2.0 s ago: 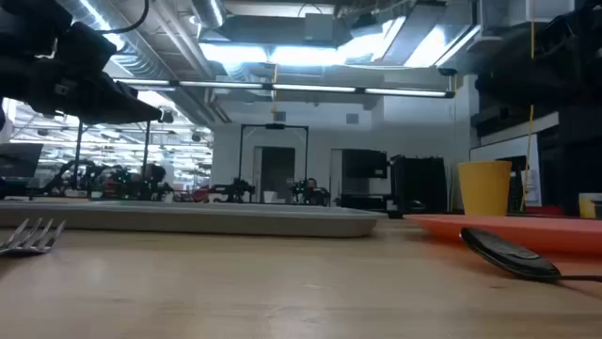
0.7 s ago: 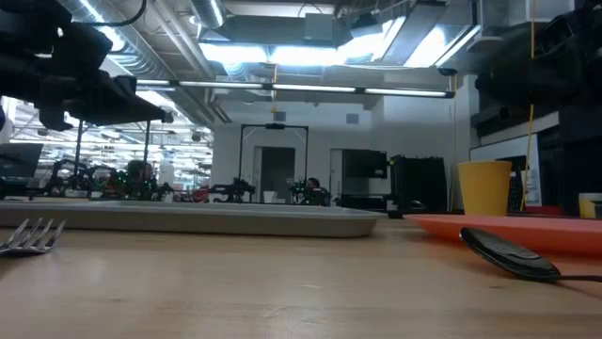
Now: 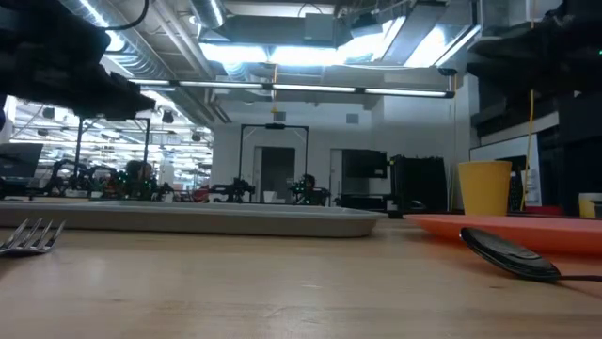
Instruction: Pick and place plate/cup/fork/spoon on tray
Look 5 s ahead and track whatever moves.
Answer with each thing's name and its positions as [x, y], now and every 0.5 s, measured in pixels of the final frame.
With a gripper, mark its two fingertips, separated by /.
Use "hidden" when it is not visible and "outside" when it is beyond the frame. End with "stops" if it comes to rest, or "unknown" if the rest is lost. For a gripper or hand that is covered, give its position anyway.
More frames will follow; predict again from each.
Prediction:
yellow cup: [484, 192] [484, 192] [484, 192] [484, 192] [484, 192] [484, 192] [432, 141] [366, 78] [314, 47] [320, 145] [322, 186]
left gripper: [155, 104]/[150, 104] [163, 29]/[160, 29] [167, 29]/[163, 23] [166, 28]/[162, 22] [164, 24]/[161, 18] stops
right gripper: [468, 48]/[467, 69] [487, 31]/[481, 46] [510, 33]/[494, 24] [475, 72]/[466, 75] [474, 111]/[470, 111] [482, 156]/[479, 156] [435, 116]/[433, 118] [374, 56]/[374, 59] [324, 28]/[327, 31] [322, 128]/[324, 128] [325, 168]/[325, 167]

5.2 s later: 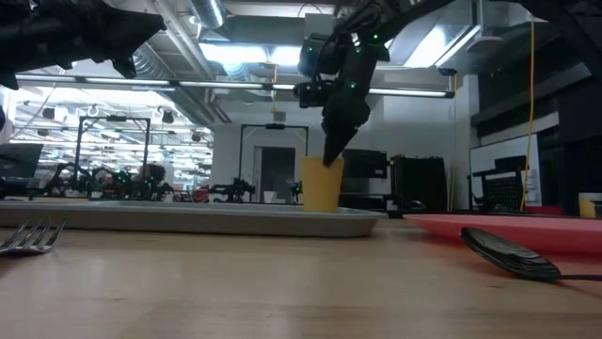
left gripper: [164, 23]/[161, 17] [165, 25]/[162, 19] [167, 26]/[163, 20] [168, 28]/[164, 22] [169, 33]/[165, 25] stops
right gripper: [326, 168]/[326, 167] [335, 133]/[337, 133] [400, 90]/[406, 93] [445, 98]/[452, 102] [455, 140]/[460, 142] [460, 164]/[464, 165] [459, 162]/[462, 163] [457, 160]/[460, 161] [443, 151]/[449, 153] [417, 135]/[428, 139] [425, 165]/[429, 169]

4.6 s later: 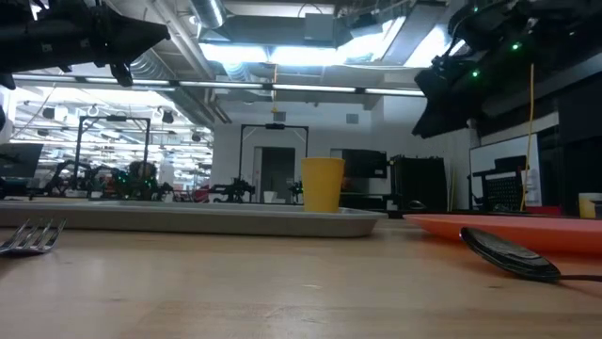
coral red plate: [525, 233] [525, 233] [525, 233] [525, 233] [525, 233] [525, 233] [524, 233] [521, 228] [502, 182] [395, 106] [212, 72]
metal spoon: [525, 259] [525, 259] [525, 259] [525, 259] [525, 259] [525, 259] [525, 259] [530, 265] [537, 273] stops
right gripper: [413, 133]/[423, 137] [428, 173]/[431, 177] [439, 199]/[436, 203] [444, 200]/[441, 203] [460, 206]/[456, 209] [474, 214]/[468, 218] [479, 217]/[473, 222] [486, 212]/[483, 215] [471, 163]/[470, 167] [394, 103]/[397, 108] [289, 90]/[294, 95]

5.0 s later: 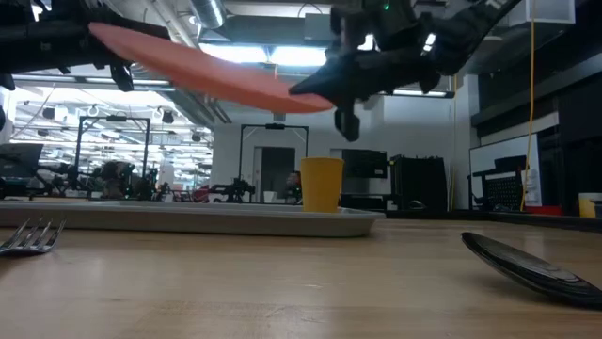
coral red plate: [212, 72] [213, 139] [217, 151] [214, 163] [206, 173] [198, 184] [198, 186] [199, 189] stops
right gripper: [289, 90]/[294, 95] [294, 137]/[297, 145] [291, 148]/[299, 153] [286, 156]/[295, 160] [280, 162]/[289, 166] [274, 169]/[283, 171] [272, 173]/[281, 175] [271, 177]/[278, 180] stops

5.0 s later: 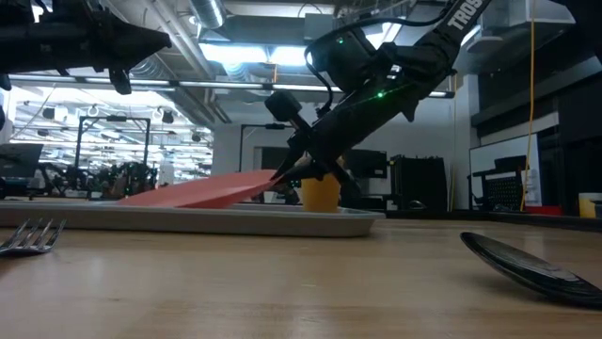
coral red plate: [200, 193] [199, 193] [207, 196] [205, 198] [200, 199] [196, 200] [193, 203] [190, 206] stops
right gripper: [270, 180]/[277, 184] [275, 175]/[277, 183] [279, 175]/[279, 184] [275, 174]/[278, 186] [270, 173]/[277, 187] [265, 173]/[275, 188] [275, 133]/[287, 153] [289, 85]/[302, 108] [303, 36]/[317, 64] [362, 45]/[385, 71] [420, 55]/[453, 77]

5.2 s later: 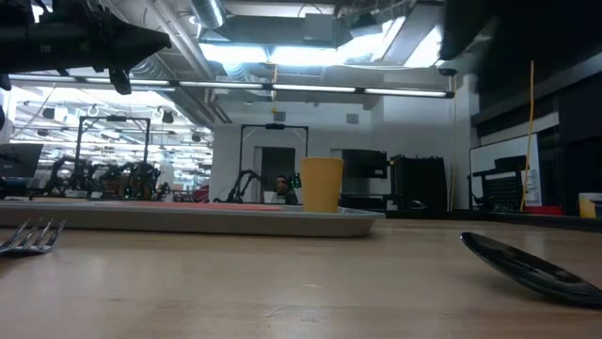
metal spoon: [537, 273] [537, 273] [537, 273] [495, 272] [382, 209] [332, 198] [322, 199] [330, 202] stops
right gripper: [444, 58]/[480, 80] outside outside [563, 298]/[578, 296] [405, 218]/[418, 217] [340, 206]/[348, 205] [325, 206]/[331, 206] [334, 209]/[339, 209] stops

